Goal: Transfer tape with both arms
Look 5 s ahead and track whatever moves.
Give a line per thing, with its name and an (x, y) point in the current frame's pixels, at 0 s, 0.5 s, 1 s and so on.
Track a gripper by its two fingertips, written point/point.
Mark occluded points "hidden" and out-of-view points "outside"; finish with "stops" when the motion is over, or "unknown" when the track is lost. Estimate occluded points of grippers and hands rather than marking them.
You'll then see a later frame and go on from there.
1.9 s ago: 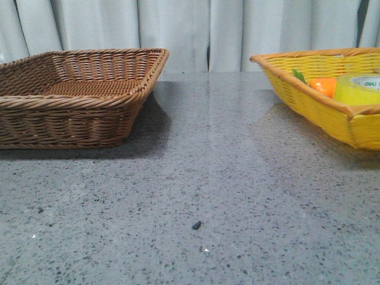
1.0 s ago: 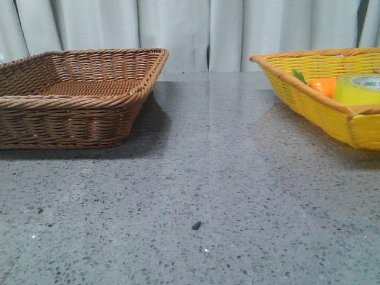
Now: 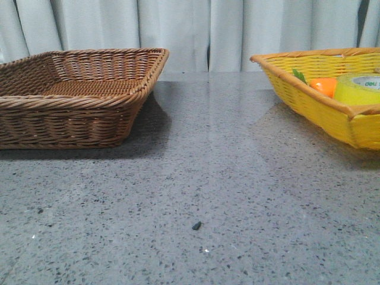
yellow tape roll: (375, 98) (375, 98) (375, 98) (375, 98) (375, 98) (375, 98) (339, 68) (304, 38) (268, 8) (239, 95) (231, 118)
robot's right gripper: outside outside outside outside outside (348, 118)/(379, 114) (356, 132)/(365, 130) (352, 78)/(361, 77) (235, 40)/(244, 39) (213, 121)/(222, 119) (205, 115)/(222, 111)

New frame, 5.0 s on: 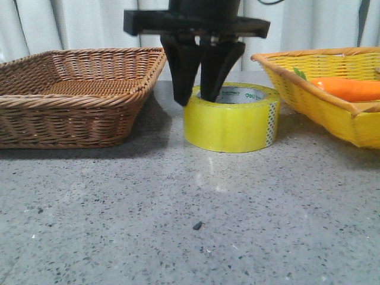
yellow tape roll: (231, 118) (231, 118) (231, 118) (231, 118) (231, 118) (229, 108) (221, 58) (159, 28) (73, 50) (74, 84) (76, 92)
robot's left gripper: outside outside outside (232, 66)/(273, 72) (255, 111)/(283, 124) (266, 135)/(279, 142) (270, 127)/(281, 133) (191, 9)/(201, 10) (122, 86)/(130, 88) (121, 97)/(137, 101) (112, 10)/(117, 10)
robot's right gripper: (205, 115)/(222, 111) outside outside stops

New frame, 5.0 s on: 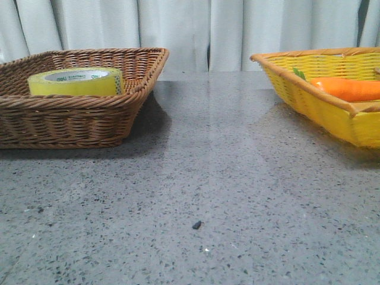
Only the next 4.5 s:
robot's left gripper: (112, 10)/(117, 10) outside outside stops

